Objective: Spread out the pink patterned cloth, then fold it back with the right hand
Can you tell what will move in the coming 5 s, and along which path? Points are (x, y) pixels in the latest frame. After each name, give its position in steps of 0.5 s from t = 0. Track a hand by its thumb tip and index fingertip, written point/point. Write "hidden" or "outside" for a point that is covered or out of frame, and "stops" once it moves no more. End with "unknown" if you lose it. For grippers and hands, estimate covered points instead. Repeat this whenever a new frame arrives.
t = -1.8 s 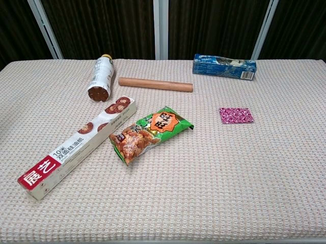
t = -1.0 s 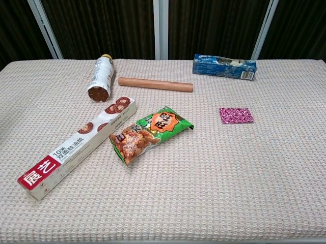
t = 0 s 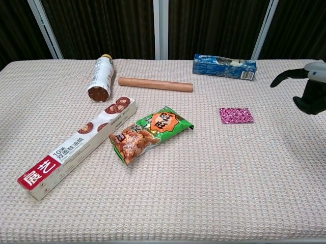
pink patterned card: (236, 115) (236, 115) (236, 115) (236, 116) (242, 117) (253, 117) (268, 117) (280, 117) stops
pink patterned card: (237, 116) (237, 116) (237, 116) (237, 116) (239, 116) (243, 116) (246, 116) (248, 116) (248, 116) stops
right robot hand: (295, 99)/(271, 86) (268, 108)/(250, 101) (252, 115)/(236, 112) (246, 118)/(231, 116) (251, 120)/(235, 117) (262, 120)/(245, 117) (277, 120)/(260, 118) (289, 119)/(271, 117) (283, 112)/(265, 110) (262, 114)/(246, 112) (265, 118)/(248, 116)

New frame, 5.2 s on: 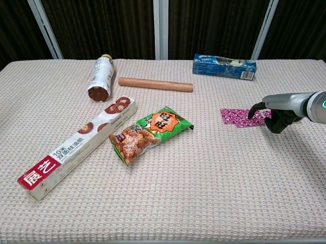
pink patterned card: (250, 119) (251, 119) (255, 127) (260, 135) (262, 138) stops
right robot hand: (266, 119)/(250, 118) (267, 119)/(250, 118) (271, 124)/(255, 126) (275, 124)/(257, 126) (268, 98)/(253, 102) (256, 86)/(248, 89) (250, 120)/(241, 98) (247, 122)/(242, 101) (242, 124)/(242, 104) (239, 125)/(239, 106) (236, 126)/(237, 108)

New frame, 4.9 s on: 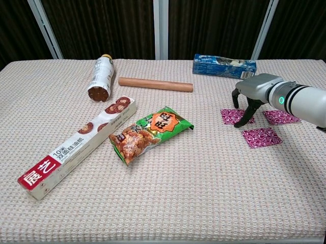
pink patterned card: (237, 116) (238, 117) (243, 112) (264, 101) (280, 108) (276, 114) (276, 115) (282, 113) (282, 114) (282, 115) (280, 116)
right robot hand: (235, 126)/(237, 108) (237, 126)/(237, 109) (245, 121)/(241, 103) (266, 110)/(263, 94) (282, 116)/(280, 100) (278, 122)/(275, 107) (277, 124)/(274, 107) (283, 121)/(280, 105) stops

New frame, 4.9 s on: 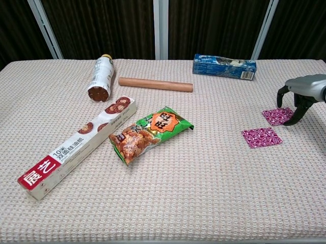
pink patterned card: (262, 138) (262, 138) (262, 138) (262, 138) (262, 138) (262, 138) (263, 138) (264, 129) (278, 114) (291, 110) (283, 113)
right robot hand: (284, 124)/(280, 107) (275, 120)/(271, 101) (273, 132)/(267, 112) (272, 143)/(263, 122) (270, 145)/(259, 125) (270, 148)/(259, 127) (274, 147)/(259, 128) (277, 136)/(261, 118) (291, 121)/(277, 104) (303, 117)/(291, 100) (294, 119)/(282, 103)

